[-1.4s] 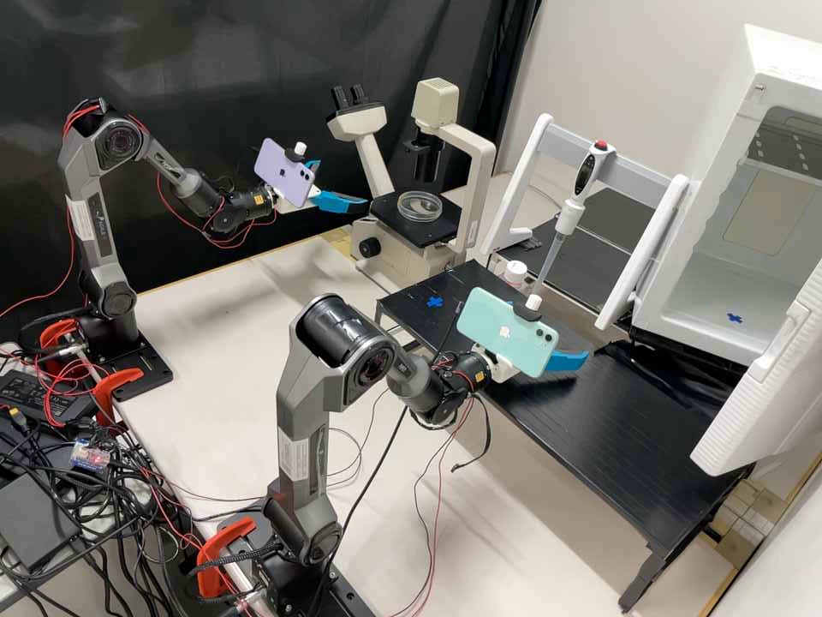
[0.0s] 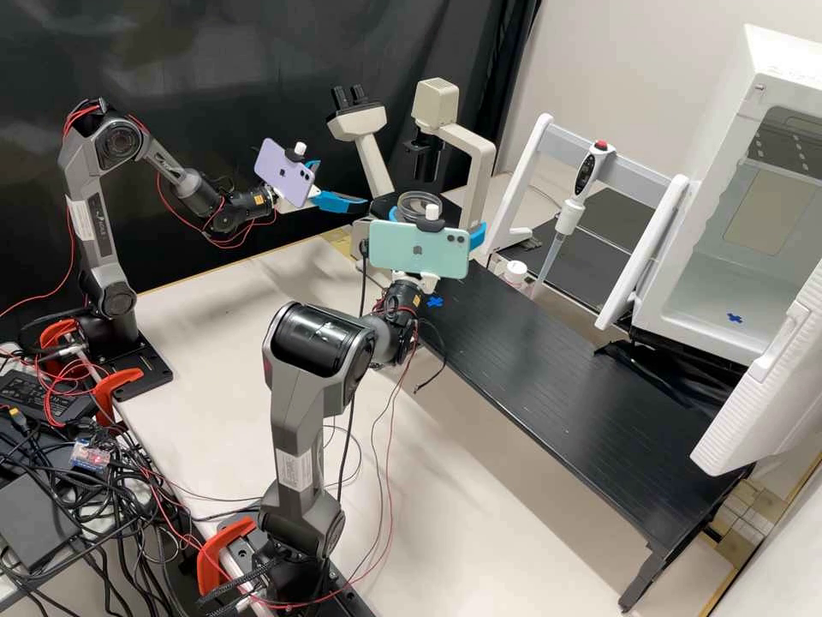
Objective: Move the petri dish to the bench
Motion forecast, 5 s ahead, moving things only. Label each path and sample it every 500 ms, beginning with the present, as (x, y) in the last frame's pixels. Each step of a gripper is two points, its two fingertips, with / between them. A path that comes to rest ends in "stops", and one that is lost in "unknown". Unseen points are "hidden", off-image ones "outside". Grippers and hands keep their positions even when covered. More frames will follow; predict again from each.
robot's right gripper: (483, 227)/(405, 210) (452, 195)/(375, 189) (440, 185)/(368, 181) (451, 187)/(382, 179) (460, 199)/(394, 190) (457, 209)/(392, 198) (445, 212)/(412, 205) (443, 214)/(410, 206) (447, 216)/(413, 210) (449, 223)/(417, 215) (447, 216)/(412, 210)

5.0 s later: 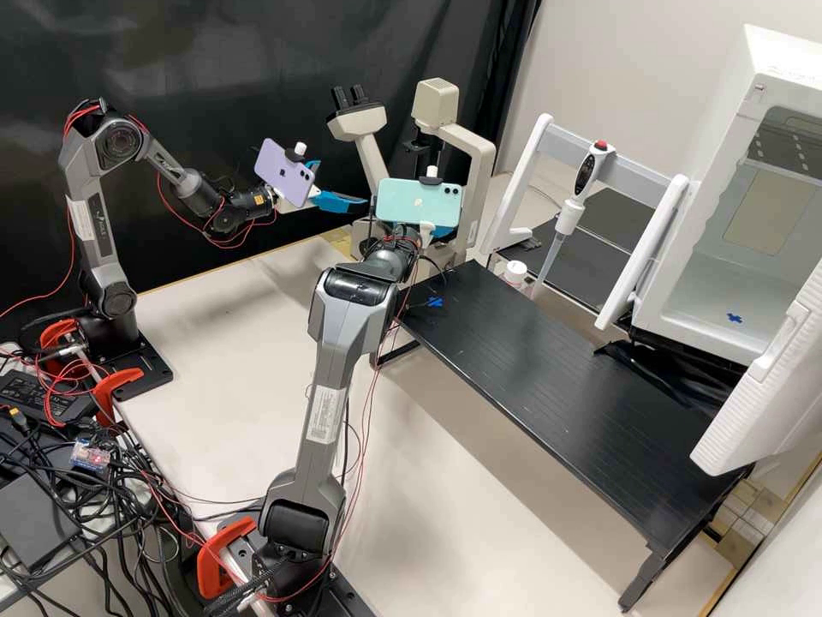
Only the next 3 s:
robot's right gripper: (447, 216)/(412, 210) (463, 211)/(426, 203) (482, 227)/(441, 221) (474, 271)/(433, 267) (487, 298)/(409, 288) (488, 299)/(410, 288) (499, 262)/(412, 250)

